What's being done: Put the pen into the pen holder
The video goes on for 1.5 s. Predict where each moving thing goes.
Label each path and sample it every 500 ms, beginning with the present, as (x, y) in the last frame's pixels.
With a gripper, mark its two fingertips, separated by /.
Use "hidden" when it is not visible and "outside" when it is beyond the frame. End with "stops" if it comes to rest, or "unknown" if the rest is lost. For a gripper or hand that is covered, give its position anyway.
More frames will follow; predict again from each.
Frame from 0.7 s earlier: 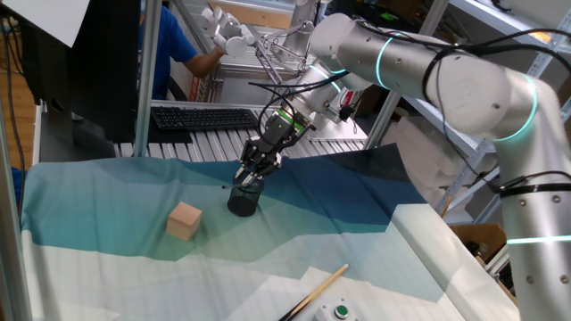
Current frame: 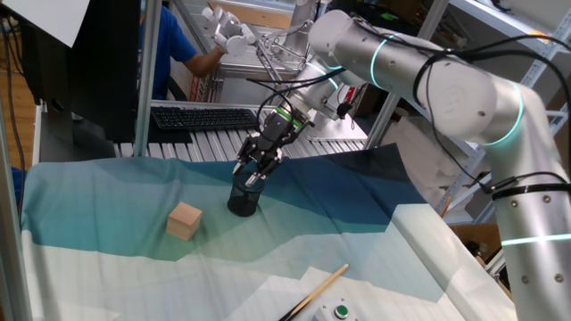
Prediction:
gripper: (235, 179)/(245, 188) (241, 171)/(252, 179) (253, 175)/(253, 175) (261, 171)/(261, 171)

